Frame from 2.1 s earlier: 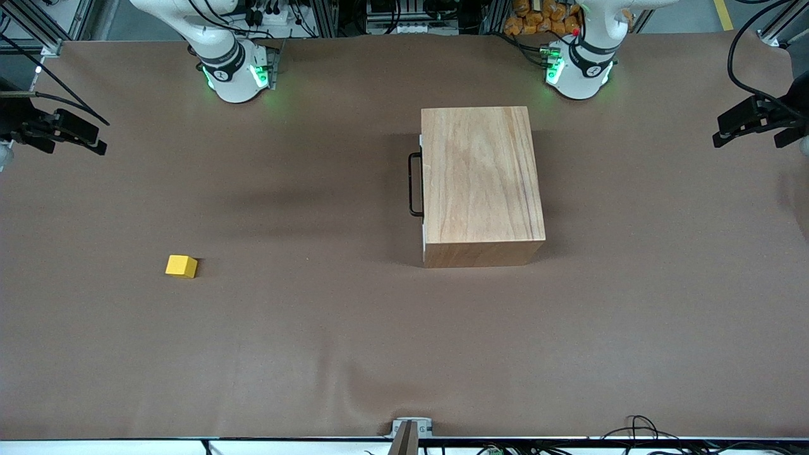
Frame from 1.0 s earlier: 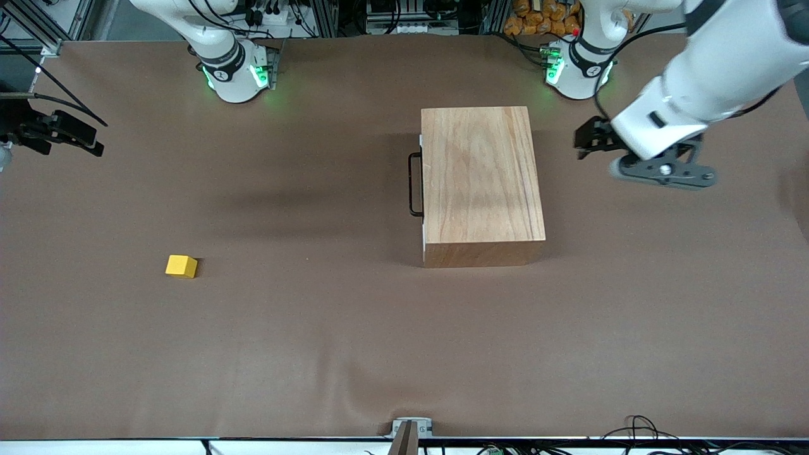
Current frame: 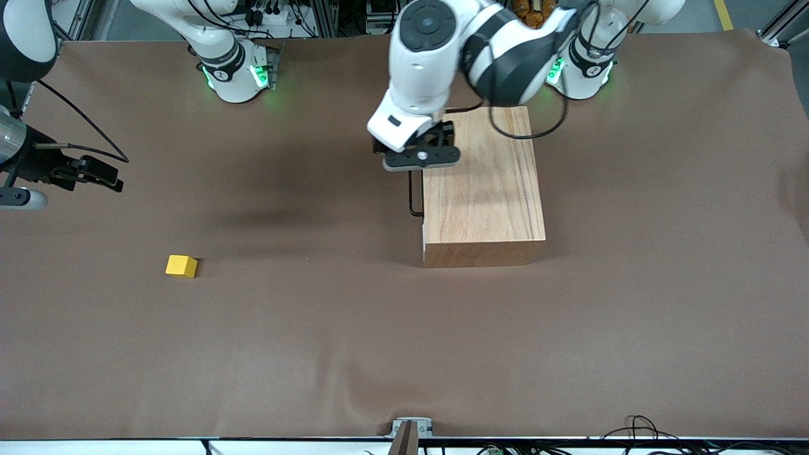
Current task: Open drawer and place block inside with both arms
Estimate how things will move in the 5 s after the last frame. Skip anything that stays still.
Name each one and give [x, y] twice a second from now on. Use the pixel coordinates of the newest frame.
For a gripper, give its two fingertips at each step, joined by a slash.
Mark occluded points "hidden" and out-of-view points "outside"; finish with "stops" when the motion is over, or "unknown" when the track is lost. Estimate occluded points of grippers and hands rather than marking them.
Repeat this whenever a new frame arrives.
yellow block: [182, 267] [182, 267] [182, 267] [182, 267] [182, 267] [182, 267] [182, 267] [177, 270] [143, 268] [121, 245] [134, 240]
wooden drawer with black handle: [473, 185] [473, 185] [473, 185] [473, 185] [473, 185] [469, 185] [457, 185] [446, 185] [440, 185] stops
robot's left gripper: [389, 157]/[432, 153] [371, 174]/[409, 169] [376, 184]/[412, 179] [378, 186]/[413, 182] [378, 189]/[412, 185] [369, 193]/[403, 191] [356, 191]/[391, 191] [346, 188]/[381, 190] [332, 184]/[368, 188] [328, 179]/[363, 184] [335, 170]/[373, 172]
robot's right gripper: [76, 186]/[120, 187] [104, 221]/[142, 223] [113, 238]/[150, 239] [132, 250]/[168, 250] [159, 271]/[192, 271] [166, 269]/[198, 268] [169, 267]/[198, 267] [172, 273]/[191, 273] [128, 272]/[150, 272] [115, 247]/[136, 246] [125, 244]/[146, 242]

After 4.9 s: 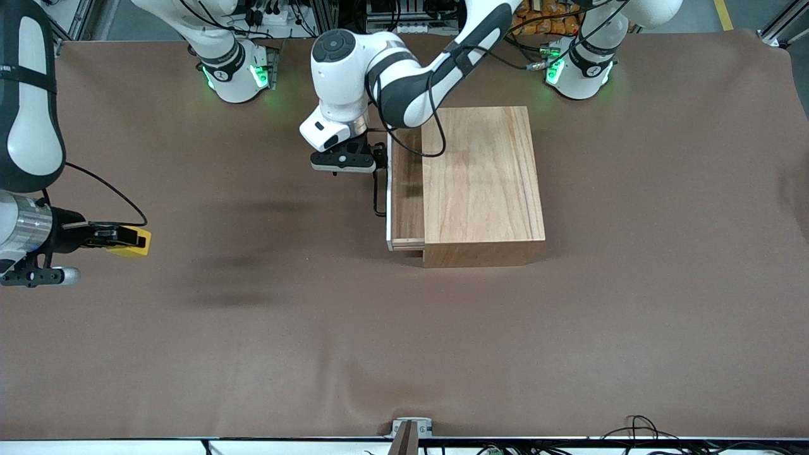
yellow block: [130, 241] [154, 232] [211, 218] [269, 204] [326, 191] [371, 191] [398, 192] [408, 195] [417, 197] stops
robot's left gripper: [335, 171]/[372, 173] [337, 170]/[375, 171] [356, 169]/[394, 171] [421, 175]/[468, 172] [516, 206]/[567, 207] [636, 199]/[692, 206] [690, 129]/[749, 133] [696, 135]/[753, 137] [699, 141]/[755, 143] [693, 141]/[749, 144] [692, 141]/[748, 144]
robot's right gripper: [124, 244]/[145, 242] [144, 233]/[165, 233] [183, 218]/[205, 217] [234, 206]/[256, 203] [318, 186]/[341, 183] [369, 184]/[391, 180] [389, 182]/[411, 180] [393, 181]/[414, 179] [382, 185]/[419, 182] [323, 193]/[364, 192] [208, 207]/[249, 207]

